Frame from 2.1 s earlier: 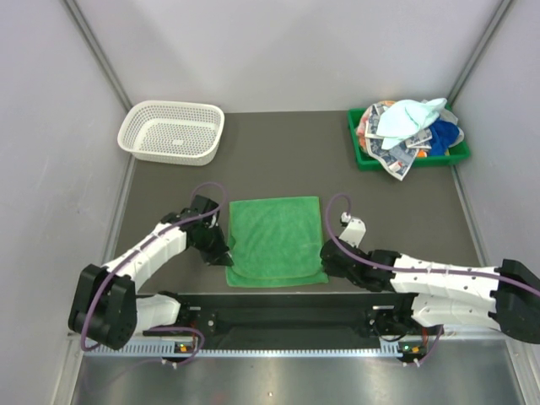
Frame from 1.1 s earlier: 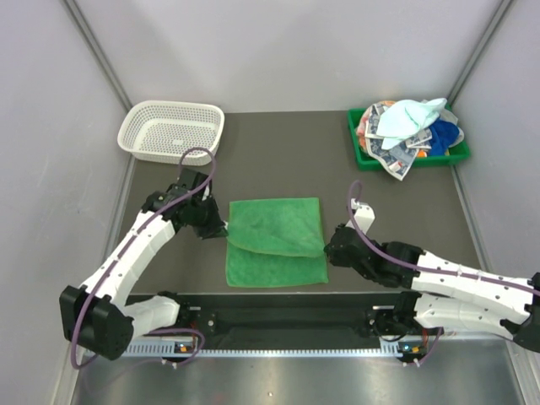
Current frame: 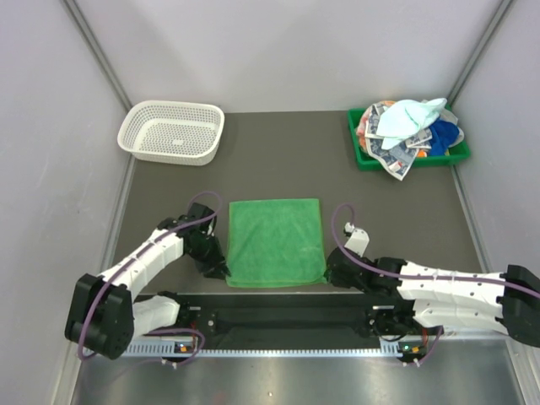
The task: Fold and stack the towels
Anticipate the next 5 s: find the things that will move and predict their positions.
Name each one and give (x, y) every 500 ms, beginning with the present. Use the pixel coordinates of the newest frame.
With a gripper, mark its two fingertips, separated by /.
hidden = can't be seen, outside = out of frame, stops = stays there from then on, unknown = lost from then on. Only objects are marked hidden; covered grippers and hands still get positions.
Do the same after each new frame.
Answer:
robot's left gripper: (224, 277)/(230, 275) (229, 240)/(236, 237) (238, 226)/(244, 224) (231, 220)/(236, 217) (228, 207)/(234, 204) (226, 209)/(232, 206) (226, 208)/(232, 206) (228, 205)/(234, 203) stops
robot's right gripper: (326, 273)/(328, 274) (316, 260)/(319, 261) (320, 272)/(323, 272) (322, 273)/(325, 273) (334, 231)/(340, 233) (320, 220)/(329, 220) (311, 240)/(320, 238) (321, 205)/(330, 204) (322, 203)/(331, 202) (316, 200)/(325, 199) (319, 201)/(323, 201)

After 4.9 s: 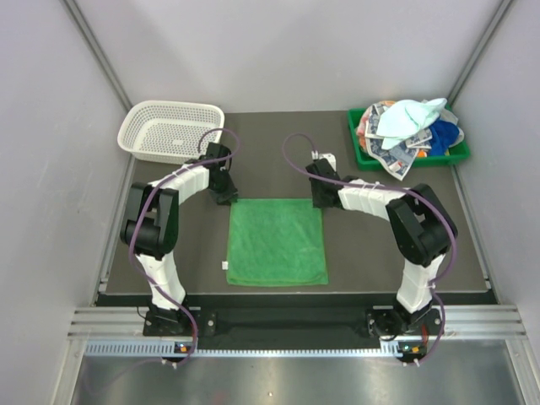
green towel: (276, 243) (277, 241) (278, 238) (277, 227) (277, 230) (277, 233) (277, 236) (276, 238) stops
robot's left gripper: (230, 203)/(235, 201) (233, 200)/(238, 198) (237, 196)/(237, 196) (237, 183)/(237, 183) (236, 181)/(236, 181) (231, 190)/(231, 190) (229, 214)/(229, 214) (227, 220)/(227, 220) (226, 228)/(226, 228) (225, 237)/(225, 237) (220, 244)/(225, 241)
robot's right gripper: (318, 202)/(323, 201) (319, 199)/(320, 199) (318, 196)/(318, 196) (324, 189)/(324, 189) (326, 184)/(326, 184) (326, 198)/(326, 198) (324, 225)/(324, 225) (324, 234)/(324, 234) (323, 244)/(323, 244) (323, 252)/(323, 252) (324, 254)/(330, 254)

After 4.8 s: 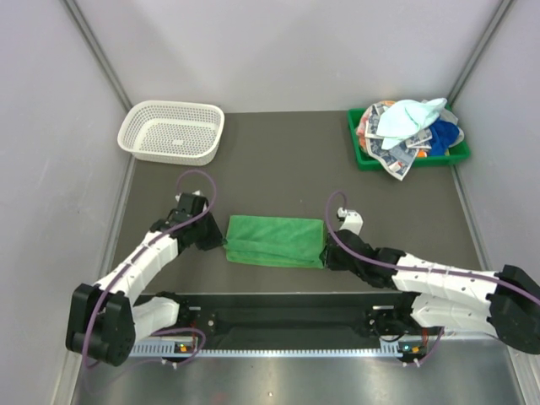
green towel: (276, 241) (276, 241) (276, 243) (277, 245) (278, 246) (278, 246) (278, 245) (271, 238) (261, 200) (252, 171) (245, 154)
robot's left gripper: (223, 243)/(226, 242) (226, 226)/(228, 225) (230, 247)/(232, 246) (226, 238)/(231, 235) (223, 238)/(241, 231) (226, 243)/(240, 238) (242, 239)/(243, 239) (231, 223)/(231, 223) (234, 178)/(235, 178) (228, 147)/(228, 147) (222, 126)/(222, 126)
robot's right gripper: (321, 255)/(326, 255) (311, 239)/(317, 239) (312, 260)/(316, 260) (317, 264)/(322, 264) (318, 252)/(325, 252) (310, 254)/(316, 254) (310, 256)/(316, 256) (313, 247)/(319, 246) (319, 239)/(325, 239) (316, 230)/(322, 229) (314, 232)/(320, 231)

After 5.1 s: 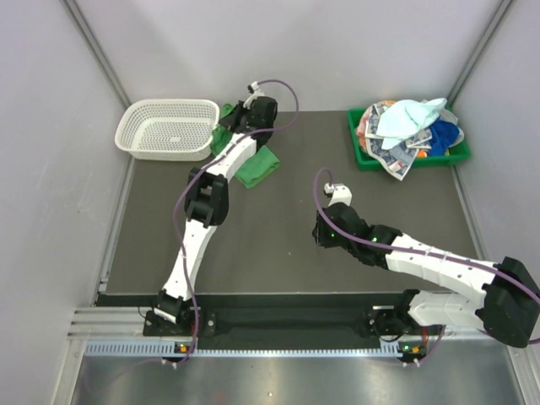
green towel: (244, 149) (230, 129) (217, 129) (204, 129) (193, 128) (174, 131) (164, 137) stops
robot's left gripper: (219, 122)/(219, 122) (208, 109)/(208, 109) (192, 112)/(192, 112) (175, 118)/(175, 118) (157, 122)/(157, 122) (137, 125)/(138, 125) (130, 135)/(148, 129) (137, 144)/(156, 136) (158, 138)/(177, 129) (224, 148)/(246, 143) (238, 186)/(260, 186)
robot's right gripper: (314, 232)/(320, 231) (314, 234)/(319, 233) (313, 234)/(319, 233) (313, 237)/(318, 236) (310, 238)/(315, 237) (305, 239)/(310, 238) (304, 239)/(308, 238) (304, 234)/(308, 233) (309, 227)/(314, 226) (327, 210)/(334, 210) (376, 152)/(383, 155)

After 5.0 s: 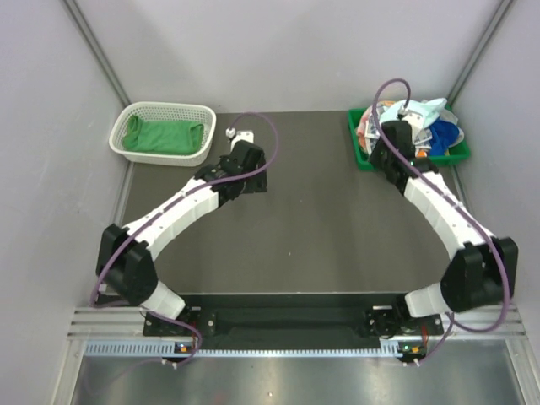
pale mint towel: (408, 120) (408, 120) (408, 120) (404, 120) (382, 124) (356, 133) (323, 152) (291, 171) (280, 178) (277, 181) (275, 182)
robot's left gripper: (238, 184)/(261, 184) (233, 206)/(256, 207) (230, 215)/(253, 217) (229, 215)/(252, 218) (228, 215)/(251, 217) (227, 213)/(250, 215) (230, 210)/(253, 212) (237, 206)/(259, 207) (220, 195)/(239, 192) (232, 217)/(248, 215) (237, 233)/(255, 230)
robot's right gripper: (375, 155)/(382, 158) (375, 127)/(382, 129) (377, 129)/(384, 131) (383, 129)/(383, 129) (397, 100)/(397, 100) (344, 100)/(344, 100) (317, 107)/(317, 107) (279, 124)/(279, 124) (266, 96)/(266, 96) (287, 128)/(301, 126) (298, 187)/(311, 187)

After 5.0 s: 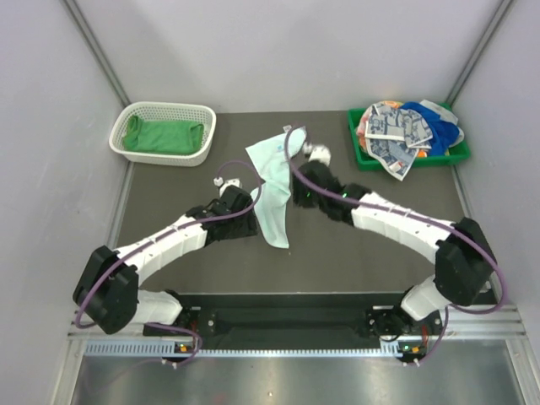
pale mint towel: (275, 182) (275, 182) (275, 182) (275, 183) (275, 183) (275, 183) (276, 170) stops
robot's left gripper: (237, 232)/(255, 229) (234, 223)/(252, 218) (235, 223)/(253, 219) (241, 223)/(260, 218) (229, 217)/(247, 210) (229, 221)/(247, 214) (240, 225)/(258, 218) (252, 217)/(268, 210) (263, 223)/(275, 217) (266, 229)/(279, 226) (260, 222)/(272, 219)
robot's right gripper: (293, 195)/(307, 194) (270, 235)/(283, 234) (282, 242)/(288, 242) (287, 214)/(287, 214) (277, 238)/(288, 236) (281, 243)/(285, 243) (280, 202)/(280, 202) (285, 174)/(285, 174) (287, 177)/(287, 177) stops

